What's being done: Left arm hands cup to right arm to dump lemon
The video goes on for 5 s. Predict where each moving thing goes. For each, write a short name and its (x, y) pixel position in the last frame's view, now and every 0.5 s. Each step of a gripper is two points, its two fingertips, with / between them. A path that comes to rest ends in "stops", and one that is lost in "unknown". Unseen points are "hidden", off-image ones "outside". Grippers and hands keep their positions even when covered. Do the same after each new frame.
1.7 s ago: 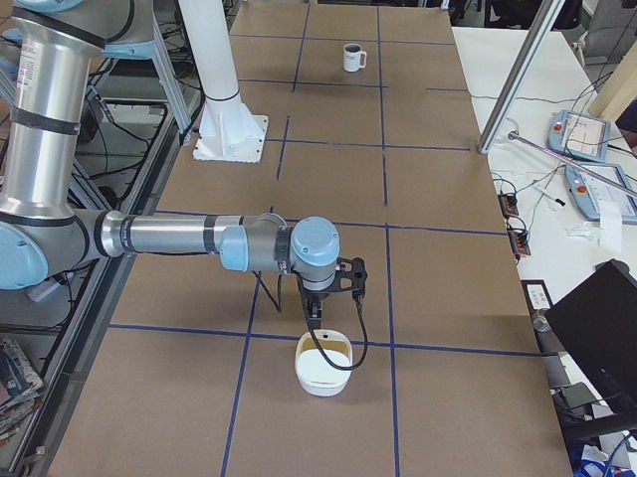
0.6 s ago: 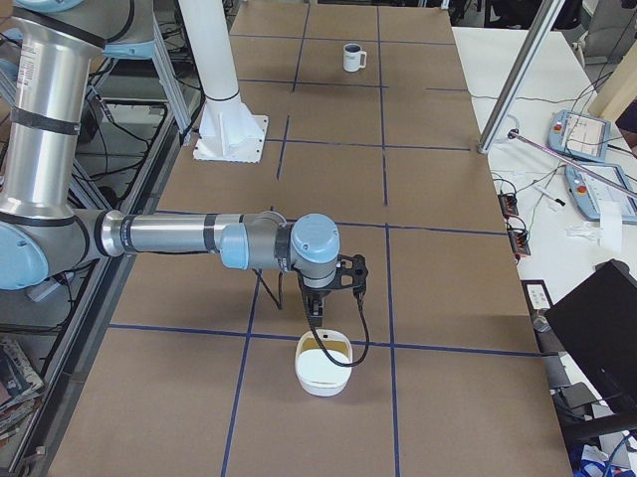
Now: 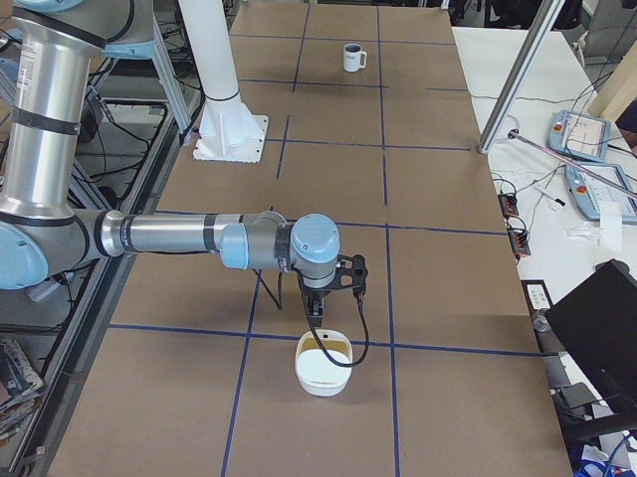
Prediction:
white mug: (353, 58) (353, 58) (353, 58) (353, 58) (354, 59) (356, 60) (361, 72) (368, 91) (375, 109) (377, 118) (372, 115)
robot's left gripper: outside (345, 3)/(342, 10) (344, 25)/(343, 32) (347, 42)/(348, 50) (348, 50)/(348, 58) (353, 57)/(353, 58) (363, 71)/(363, 72) (361, 95)/(361, 95) (370, 112)/(370, 112) (371, 113)/(371, 113) (363, 108)/(363, 109)
robot's right gripper: (316, 283)/(316, 318) (317, 283)/(318, 317) (318, 278)/(319, 312) (320, 273)/(322, 307) (319, 273)/(322, 307) (322, 265)/(327, 298) (339, 228)/(351, 258) (365, 182)/(377, 208) (360, 144)/(371, 167) (346, 115)/(356, 136) (336, 108)/(345, 124)

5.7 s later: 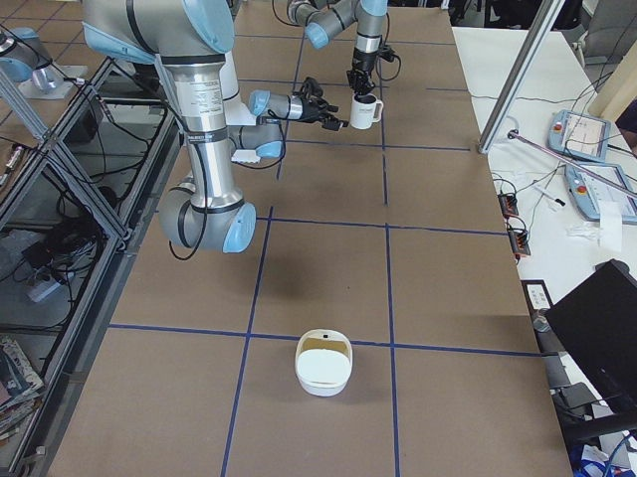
white mug: (365, 111) (357, 114) (351, 113) (350, 119) (350, 127) (350, 136) (348, 175) (344, 220) (329, 276) (323, 306) (325, 308)
robot's left gripper: (354, 105)/(355, 106) (345, 108)/(346, 109) (340, 106)/(341, 107) (336, 104)/(338, 105) (329, 92)/(341, 100) (332, 76)/(346, 84) stops
robot's right gripper: (338, 111)/(347, 125) (337, 112)/(347, 126) (338, 114)/(348, 127) (340, 115)/(349, 126) (341, 119)/(349, 130) (344, 136)/(351, 148) (349, 176)/(353, 196) (337, 233)/(339, 262) (323, 274)/(325, 302) (322, 289)/(321, 310) (328, 297)/(325, 305)

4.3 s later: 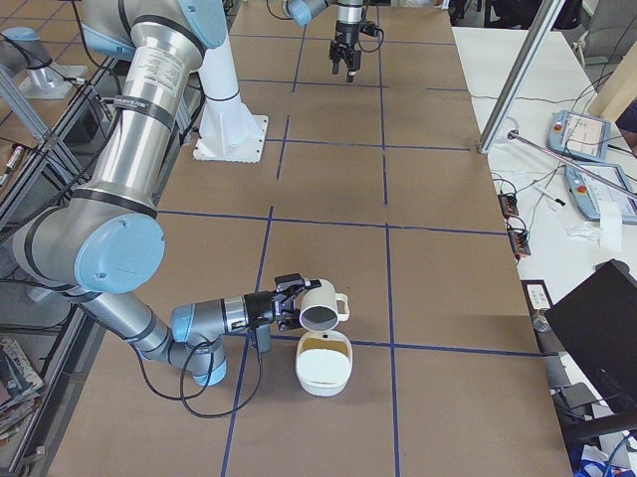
white mug: (321, 305) (324, 307) (327, 309) (331, 301) (336, 290) (343, 275) (362, 241) (370, 207) (365, 174) (360, 142) (357, 125)
robot's left gripper: (335, 77)/(349, 84) (335, 76)/(348, 83) (335, 75)/(348, 82) (336, 74)/(350, 81) (337, 75)/(351, 81) (337, 75)/(351, 82) (337, 75)/(351, 82) (339, 75)/(353, 82) (343, 76)/(356, 82) (347, 77)/(361, 83) (348, 83)/(360, 90)
robot's right gripper: (322, 284)/(321, 308) (325, 296)/(322, 310) (330, 296)/(326, 298) (327, 305)/(323, 298) (330, 299)/(325, 292) (344, 264)/(339, 269) (363, 229)/(360, 244) (378, 185)/(377, 208) (377, 154)/(378, 177) (359, 133)/(363, 150) (353, 124)/(357, 137)

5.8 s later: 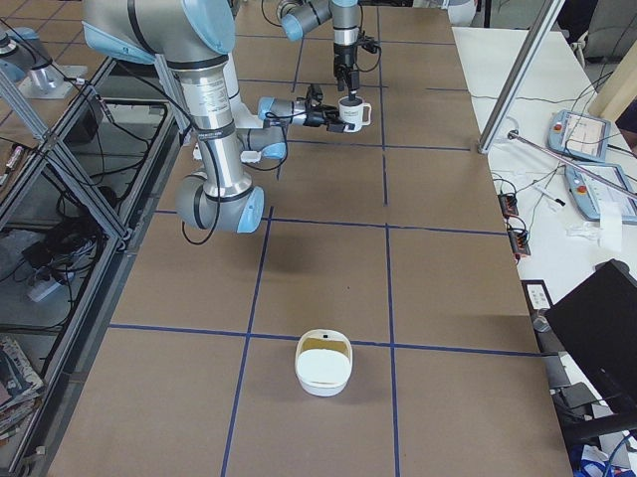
white mug: (352, 114) (350, 112) (347, 110) (351, 107) (354, 104) (360, 76) (359, 59) (354, 49) (351, 49) (347, 50) (344, 51)
robot's left gripper: (341, 94)/(352, 102) (341, 97)/(350, 105) (342, 99)/(349, 105) (345, 101)/(345, 102) (348, 94)/(349, 94) (353, 64)/(353, 65) (361, 46)/(361, 46) (352, 41)/(352, 41) (345, 43)/(345, 43) (342, 38)/(342, 42) (348, 14)/(348, 19)
robot's right gripper: (349, 117)/(354, 127) (347, 116)/(352, 126) (344, 113)/(349, 124) (341, 113)/(346, 125) (336, 124)/(342, 135) (336, 127)/(342, 138) (340, 133)/(347, 146) (353, 148)/(363, 162) (359, 163)/(371, 181) (366, 178)/(378, 199) (369, 201)/(380, 228)

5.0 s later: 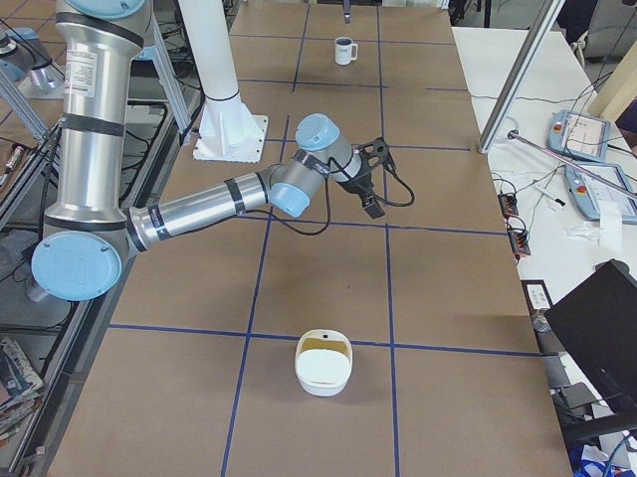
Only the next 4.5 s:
robot's left gripper: (348, 15)/(347, 20) outside/(345, 1) outside outside outside stops
robot's right gripper: (369, 199)/(380, 226) (344, 243)/(354, 274) (318, 262)/(318, 297) (298, 278)/(295, 312) (296, 283)/(294, 317) (299, 283)/(298, 317) (301, 276)/(300, 310) stops

